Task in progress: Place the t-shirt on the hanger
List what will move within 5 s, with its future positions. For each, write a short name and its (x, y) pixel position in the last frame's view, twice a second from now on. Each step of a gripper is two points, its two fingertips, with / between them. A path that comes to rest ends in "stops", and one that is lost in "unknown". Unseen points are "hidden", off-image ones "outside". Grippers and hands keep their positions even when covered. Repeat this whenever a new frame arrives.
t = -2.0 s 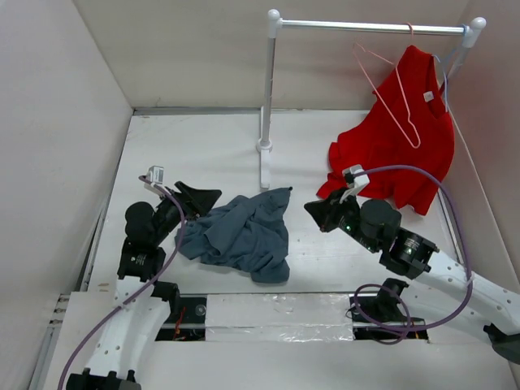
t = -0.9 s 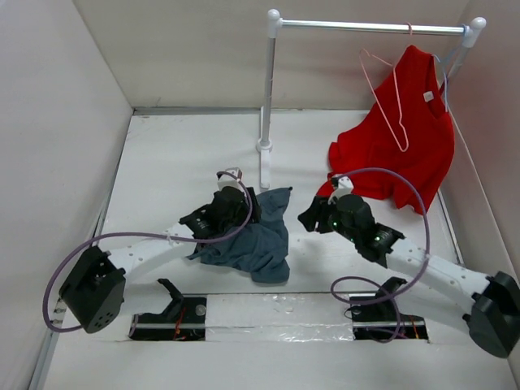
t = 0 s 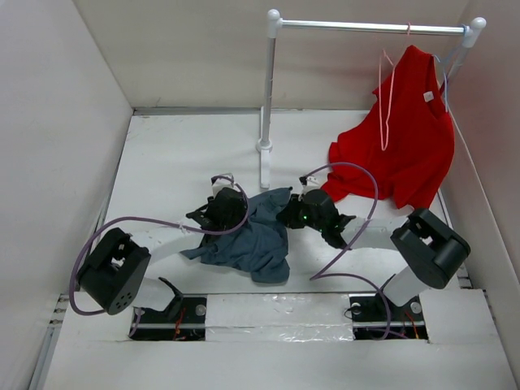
dark blue-grey t-shirt: (244, 236) (245, 232) (246, 227) (250, 229) (255, 232) (257, 233) stops
robot's left gripper: (230, 217)/(244, 215) (235, 197)/(237, 196) (251, 157)/(255, 157) (270, 179)/(272, 179) (278, 214)/(280, 214) (280, 209)/(282, 210) (288, 220)/(293, 223) (289, 220)/(298, 225) (292, 218)/(297, 221) (293, 216)/(295, 218) (297, 210)/(299, 211)
robot's right gripper: (277, 215)/(278, 215) (283, 247)/(283, 247) (290, 282)/(291, 281) (300, 241)/(300, 241) (306, 248)/(306, 248) (296, 267)/(304, 264) (313, 241)/(313, 241) (308, 243)/(315, 242) (307, 244)/(312, 243) (307, 244)/(310, 244) (305, 245)/(305, 245)

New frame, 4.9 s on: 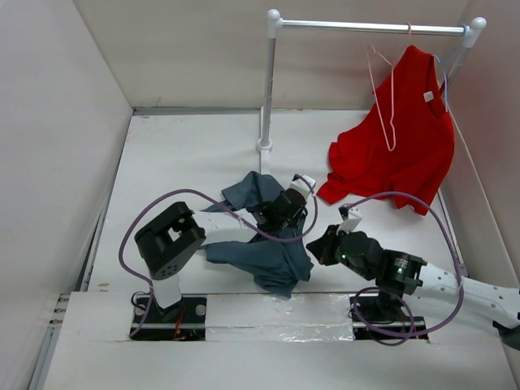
pink wire hanger: (387, 90) (387, 87) (389, 89) (383, 86) (387, 87) (384, 83) (395, 80) (381, 110) (347, 183) (333, 225) (334, 233)
robot's left gripper: (296, 211)/(298, 212) (292, 207)/(294, 208) (291, 200)/(293, 201) (291, 202)/(293, 203) (293, 205)/(295, 206) (294, 204)/(296, 205) (294, 204)/(296, 205) (292, 202)/(294, 203) (275, 184)/(277, 185) (278, 174)/(281, 175) (279, 175)/(281, 175)
robot's right gripper: (307, 245)/(307, 245) (305, 236)/(305, 236) (337, 163)/(337, 163) (394, 80)/(418, 90) (381, 75)/(398, 79) (385, 69)/(394, 71) (395, 66)/(395, 66) (392, 86)/(392, 86) (339, 175)/(339, 175) (324, 221)/(324, 221) (331, 220)/(331, 220)

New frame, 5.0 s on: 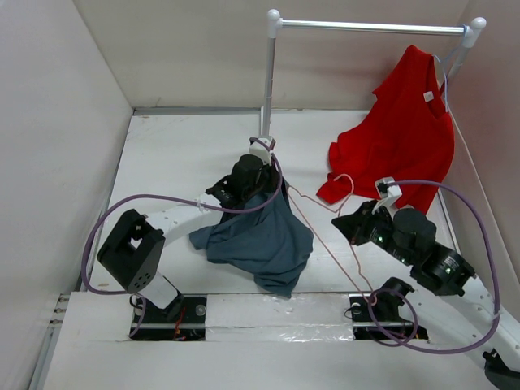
dark blue-grey t-shirt: (258, 230) (258, 230) (258, 230) (259, 228) (257, 222) stops
pink wire hanger: (334, 233) (333, 232) (328, 230) (301, 213) (280, 200) (277, 189) (281, 189) (285, 192) stops
robot's left gripper: (279, 175)/(281, 175) (281, 178)/(284, 178) (282, 177)/(285, 177) (292, 181)/(294, 182) (297, 193)/(299, 195) (290, 189)/(300, 195) (249, 159)/(257, 159) (264, 164)/(272, 166) (264, 160)/(278, 163) (280, 164)/(283, 165) (280, 169)/(289, 170)
robot's right gripper: (331, 220)/(331, 220) (329, 220)/(329, 220) (326, 218)/(326, 218) (299, 205)/(299, 205) (273, 188)/(273, 188) (280, 180)/(280, 180) (287, 183)/(287, 183) (287, 186)/(287, 186) (286, 186)/(286, 186) (284, 188)/(284, 188) (282, 184)/(282, 184)

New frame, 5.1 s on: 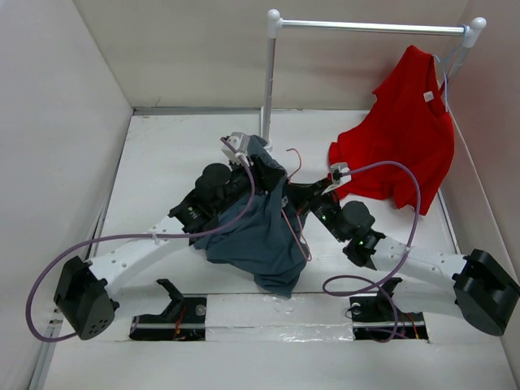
pink wire hanger: (285, 193) (286, 192) (289, 189) (287, 191) (285, 191) (284, 190) (282, 187) (277, 182) (274, 180) (269, 178) (267, 178)
robot's left gripper: (275, 169)/(283, 170) (264, 168)/(278, 166) (277, 171)/(285, 169) (266, 170)/(277, 168) (272, 170)/(285, 168) (282, 168)/(287, 167) (282, 169)/(284, 169) (278, 170)/(280, 169) (273, 168)/(275, 167) (268, 166)/(270, 166) (266, 166)/(268, 165)
robot's right gripper: (283, 183)/(283, 183) (285, 181)/(285, 181) (282, 181)/(282, 181) (284, 181)/(284, 181) (283, 182)/(283, 182) (278, 183)/(278, 183) (276, 186)/(276, 186) (274, 187)/(277, 186) (277, 187)/(282, 184) (294, 197)/(296, 197) (293, 226)/(304, 222)

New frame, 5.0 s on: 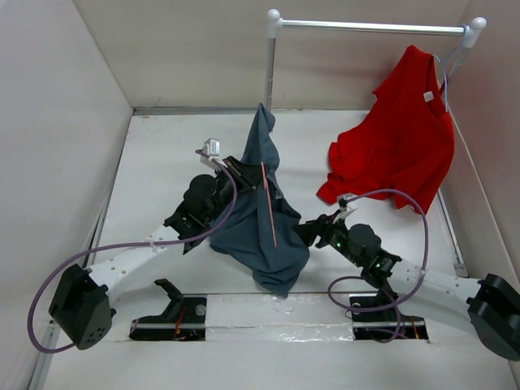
dark blue-grey t-shirt: (260, 211) (259, 211) (254, 210) (253, 207) (253, 205) (255, 211) (255, 219) (256, 224) stops
pink wire hanger: (267, 178) (266, 177) (265, 171) (266, 168) (266, 166) (264, 176) (265, 192) (264, 203) stops
robot's left gripper: (266, 166)/(268, 165) (265, 165)/(267, 164) (263, 156)/(265, 154) (268, 154)/(269, 153) (264, 146)/(265, 144) (264, 162)/(265, 161) (266, 188)/(267, 186) stops
robot's right gripper: (293, 226)/(304, 222) (287, 229)/(287, 229) (275, 252)/(275, 252) (265, 266)/(265, 266) (269, 258)/(269, 258) (268, 252)/(268, 252) (251, 245)/(266, 238) (268, 217)/(268, 217) (260, 214)/(263, 214) (257, 217)/(260, 217) (263, 220)/(267, 219)

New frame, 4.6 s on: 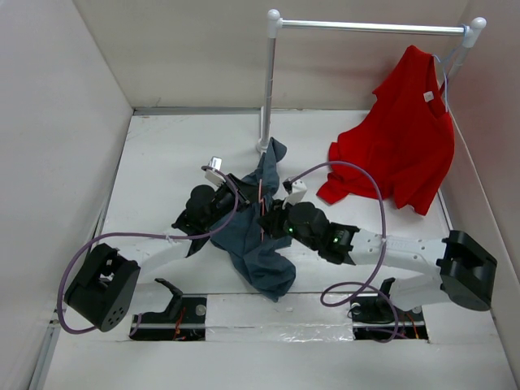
dark blue-grey t-shirt: (256, 225) (256, 225) (256, 225) (256, 225) (256, 225) (259, 224) (262, 221) stops
pink wire hanger: (264, 206) (264, 206) (263, 206) (263, 207) (264, 207) (273, 205) (286, 200) (292, 198) stops
robot's left gripper: (266, 189)/(267, 188) (265, 189)/(267, 188) (265, 188)/(266, 187) (264, 188)/(266, 187) (265, 189)/(266, 188) (261, 183)/(270, 179) (263, 177)/(272, 180) (277, 178)/(285, 186) (289, 177)/(294, 182) (285, 173)/(294, 181) (289, 181)/(294, 186)
robot's right gripper: (258, 218)/(261, 217) (262, 221)/(266, 220) (258, 218)/(262, 218) (257, 219)/(260, 219) (258, 220)/(258, 220) (277, 209)/(277, 209) (290, 209)/(290, 209) (291, 213)/(291, 213) (293, 214)/(293, 214) stops

